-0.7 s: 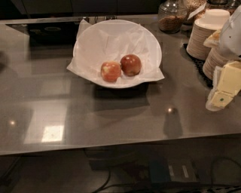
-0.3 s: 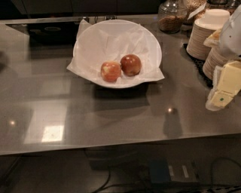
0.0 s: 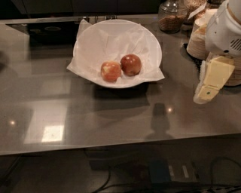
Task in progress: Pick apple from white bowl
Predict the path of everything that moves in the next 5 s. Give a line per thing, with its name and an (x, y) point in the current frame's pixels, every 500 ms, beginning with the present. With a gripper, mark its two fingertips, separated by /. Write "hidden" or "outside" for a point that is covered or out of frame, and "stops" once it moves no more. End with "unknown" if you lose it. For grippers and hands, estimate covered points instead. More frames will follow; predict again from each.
robot gripper: (198, 101)/(193, 37) (178, 85)/(168, 25) (170, 80)/(159, 20) (161, 76)/(151, 17) (150, 66)/(143, 19) (143, 62)/(138, 24) (139, 64)/(134, 29) (137, 69)/(133, 34) (140, 72)/(135, 37) (135, 75)/(130, 44) (131, 76)/(127, 51)

